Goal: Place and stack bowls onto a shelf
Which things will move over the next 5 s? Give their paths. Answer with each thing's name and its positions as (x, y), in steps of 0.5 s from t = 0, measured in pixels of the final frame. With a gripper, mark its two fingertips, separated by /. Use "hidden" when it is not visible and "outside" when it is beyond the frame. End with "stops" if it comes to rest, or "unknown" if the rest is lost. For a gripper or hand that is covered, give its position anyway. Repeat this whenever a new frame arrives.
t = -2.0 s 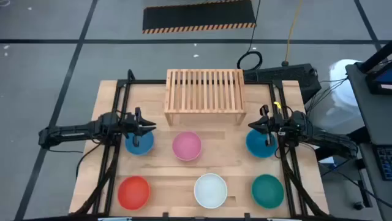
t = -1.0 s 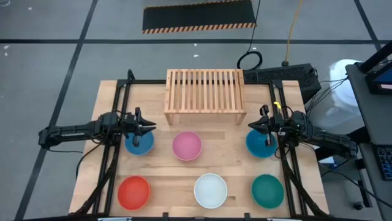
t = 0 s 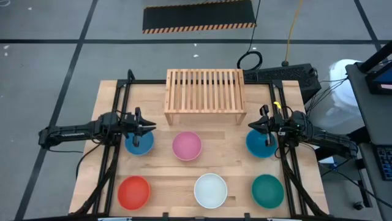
robot's right gripper: (248, 126)/(248, 126) (248, 126)/(248, 126) (251, 123)/(251, 123) (250, 123)/(250, 123) (245, 120)/(245, 120) (244, 120)/(244, 120) (241, 123)/(240, 120) (231, 133)/(230, 128) (216, 137)/(214, 131) (208, 145)/(206, 139) (202, 152)/(200, 147)

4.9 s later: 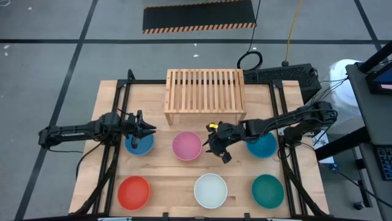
pink bowl: (187, 146) (187, 146) (187, 146) (187, 146) (187, 146) (187, 146) (187, 146) (188, 145) (190, 143) (191, 140) (198, 129)
robot's right gripper: (204, 152)/(201, 146) (198, 153)/(195, 148) (199, 155)/(196, 150) (200, 156)/(196, 151) (200, 157)/(197, 152) (199, 156)/(196, 152) (199, 157)/(195, 152) (196, 158)/(192, 154) (194, 156)/(194, 155) (194, 153)/(194, 153) (201, 146)/(201, 146)

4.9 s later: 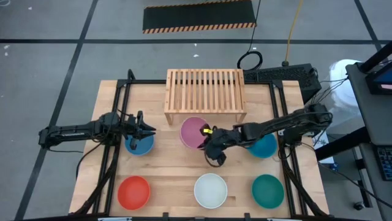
pink bowl: (195, 133) (213, 114) (220, 101) (227, 88) (227, 83) (224, 83) (226, 84) stops
robot's right gripper: (199, 147)/(199, 147) (212, 128)/(212, 128) (224, 106)/(224, 106) (226, 101)/(226, 101) (223, 102)/(223, 102) (223, 98)/(223, 97) (226, 97)/(226, 97) (226, 100)/(226, 100) stops

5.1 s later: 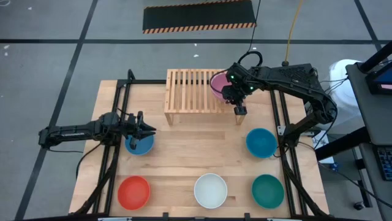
robot's right gripper: (225, 103)/(225, 102) (223, 103)/(223, 102) (226, 103)/(226, 103) (225, 105)/(225, 103) (224, 104)/(223, 102) (231, 98)/(230, 95) (247, 109)/(247, 106) (243, 138)/(242, 135) (232, 158)/(231, 155) (223, 168)/(221, 163) (216, 176)/(214, 172)

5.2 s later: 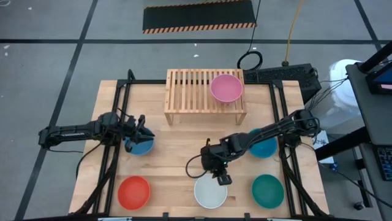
white bowl: (210, 191) (210, 191) (210, 191) (213, 190) (218, 191) (222, 190) (224, 173) (222, 141) (222, 111) (225, 90) (225, 78)
robot's right gripper: (212, 178)/(210, 174) (210, 176)/(209, 172) (209, 177)/(208, 173) (209, 179)/(208, 175) (210, 179)/(210, 179) (211, 178)/(211, 178) (216, 155)/(216, 155) (220, 118)/(220, 118) (224, 89)/(224, 89) (230, 65)/(230, 65) (225, 59)/(225, 59)

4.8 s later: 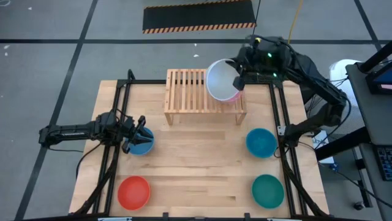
white bowl: (224, 80) (226, 74) (227, 79) (228, 83) (229, 88) (228, 87) (227, 85) (226, 87) stops
robot's right gripper: (226, 60)/(226, 60) (231, 60)/(231, 60) (233, 69)/(233, 69) (231, 74)/(231, 74) (231, 77)/(231, 77) (230, 75)/(230, 75) (228, 74)/(228, 74) (226, 77)/(226, 77) (225, 77)/(225, 76) (224, 78)/(225, 75) (226, 72)/(227, 69)

